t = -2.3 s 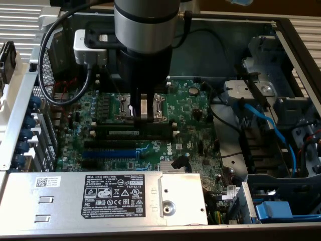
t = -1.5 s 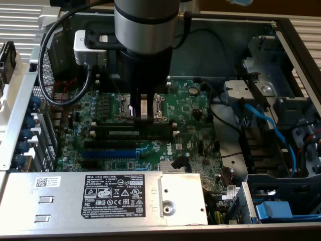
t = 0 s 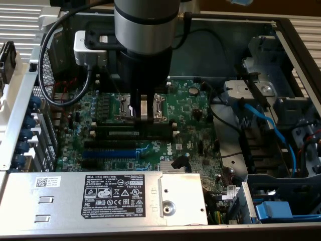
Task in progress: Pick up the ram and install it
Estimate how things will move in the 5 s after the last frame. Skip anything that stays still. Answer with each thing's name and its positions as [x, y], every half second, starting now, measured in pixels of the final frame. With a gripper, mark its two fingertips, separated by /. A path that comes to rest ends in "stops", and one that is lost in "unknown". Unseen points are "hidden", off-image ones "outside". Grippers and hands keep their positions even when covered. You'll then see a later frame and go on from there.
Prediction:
gripper: [140, 131]/[140, 131] [140, 132]/[140, 132] [140, 132]/[140, 132] [140, 132]/[140, 132] [140, 133]/[140, 133] [140, 133]/[140, 133] [140, 131]/[140, 131] [140, 126]/[140, 126] stops

